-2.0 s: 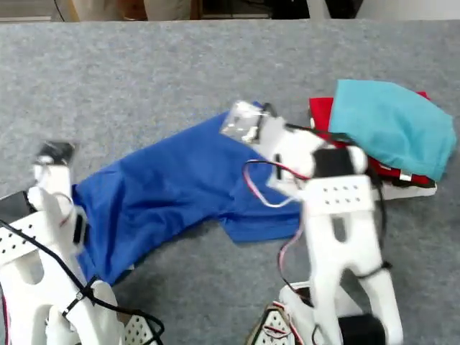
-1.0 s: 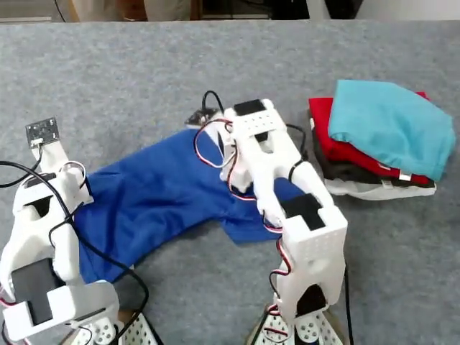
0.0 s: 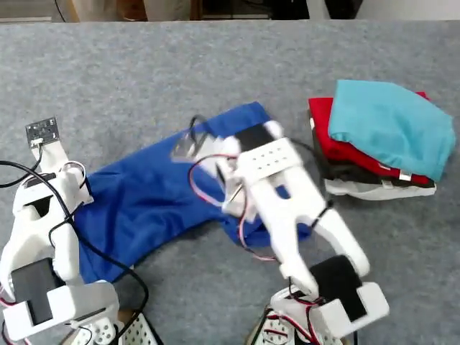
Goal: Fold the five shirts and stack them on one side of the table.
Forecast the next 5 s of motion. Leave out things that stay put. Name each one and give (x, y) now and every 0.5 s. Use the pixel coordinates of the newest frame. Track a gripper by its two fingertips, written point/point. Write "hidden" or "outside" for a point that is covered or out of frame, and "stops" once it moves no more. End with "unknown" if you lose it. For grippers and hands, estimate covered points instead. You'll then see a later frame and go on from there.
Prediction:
left gripper: (79, 208)/(84, 206) (78, 207)/(83, 204) (72, 203)/(78, 200) (70, 201)/(75, 198) stops
right gripper: (236, 216)/(244, 213) (252, 219)/(259, 216) (252, 218)/(259, 215) (265, 229)/(272, 226) (268, 232)/(276, 229) (261, 193)/(268, 191) (253, 134)/(260, 131) (266, 107)/(274, 103) (270, 155)/(279, 149) (261, 230)/(270, 217) (256, 247)/(266, 229)

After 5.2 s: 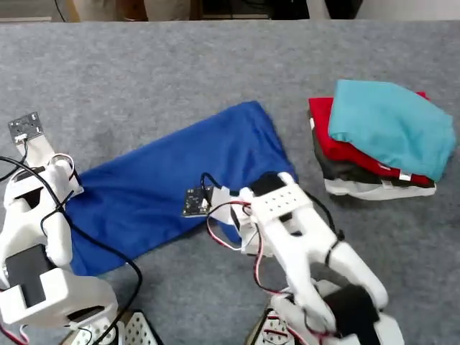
blue shirt: (187, 188) (187, 188) (182, 185) (178, 183) (174, 181) stops
right gripper: (254, 247)/(266, 228) (253, 236)/(258, 231) (246, 206)/(251, 201) (238, 176)/(243, 171) (231, 151)/(237, 144) (232, 151)/(239, 139) (248, 168)/(255, 160) (258, 155)/(264, 149) (249, 152)/(255, 146) (227, 155)/(234, 149) (221, 152)/(228, 146)

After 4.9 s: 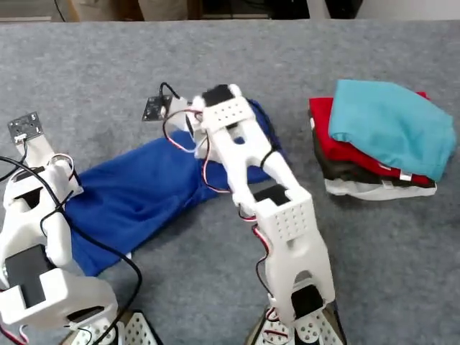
blue shirt: (174, 181) (170, 182) (170, 182) (170, 182) (171, 181) (141, 188) (111, 196) (149, 190) (152, 188) stops
left gripper: (68, 200)/(73, 197) (40, 190)/(52, 175) (55, 233)/(68, 221) (62, 244)/(81, 229) (73, 230)/(80, 226) (46, 207)/(53, 203) (19, 185)/(25, 181) (161, 162)/(167, 162) (191, 154)/(198, 155) (157, 145)/(180, 135) (78, 179)/(86, 173)
right gripper: (210, 158)/(216, 152) (265, 129)/(273, 122) (277, 162)/(285, 155) (279, 165)/(287, 158) (279, 165)/(287, 158) (282, 165)/(290, 158) (286, 165)/(294, 157) (287, 163)/(295, 156) (295, 162)/(303, 155) (284, 163)/(292, 156) (193, 173)/(202, 164)

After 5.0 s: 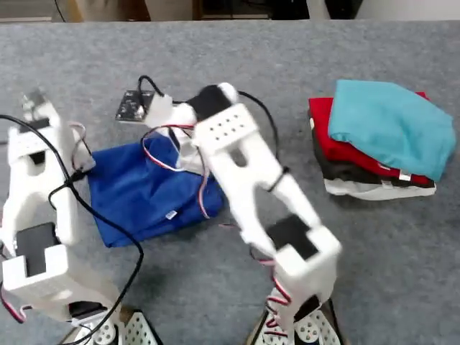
blue shirt: (153, 188) (153, 188) (153, 188) (155, 185) (165, 175) (165, 175) (168, 175) (169, 176) stops
left gripper: (78, 179)/(86, 173) (81, 173)/(88, 169) (81, 173)/(88, 169) (82, 173)/(90, 168) (88, 169)/(103, 159) (105, 152)/(120, 143) (118, 153)/(127, 148) stops
right gripper: (193, 173)/(202, 164) (208, 193)/(216, 187) (186, 175)/(193, 169) (175, 159)/(181, 152) (197, 149)/(204, 143) (195, 133)/(202, 127) (217, 129)/(224, 124) (207, 146)/(214, 142) (213, 196)/(220, 191) (234, 185)/(243, 179) (227, 207)/(239, 197)

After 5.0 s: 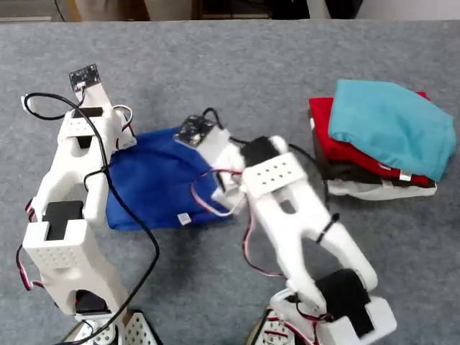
blue shirt: (170, 179) (170, 179) (170, 179) (164, 178) (212, 144) (314, 111) (379, 111) (390, 111) (396, 121) stops
left gripper: (119, 154)/(126, 150) (120, 154)/(126, 151) (120, 155)/(126, 151) (103, 145)/(120, 135) (28, 146)/(40, 136) (18, 147)/(26, 139) (22, 147)/(32, 138) (27, 147)/(36, 138) (61, 155)/(74, 147) (90, 190)/(104, 183) (121, 234)/(132, 230)
right gripper: (227, 207)/(239, 197) (201, 220)/(219, 205) (200, 216)/(215, 205) (206, 205)/(214, 200) (257, 141)/(264, 138) (346, 115)/(353, 114) (431, 121)/(437, 121) (444, 129)/(450, 129) (445, 152)/(457, 153) (368, 199)/(383, 196) (294, 221)/(304, 216)

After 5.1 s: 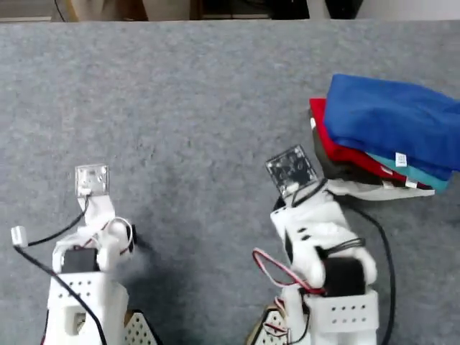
right gripper: (280, 224)/(289, 218) (270, 239)/(277, 235) (270, 241)/(277, 237) stops

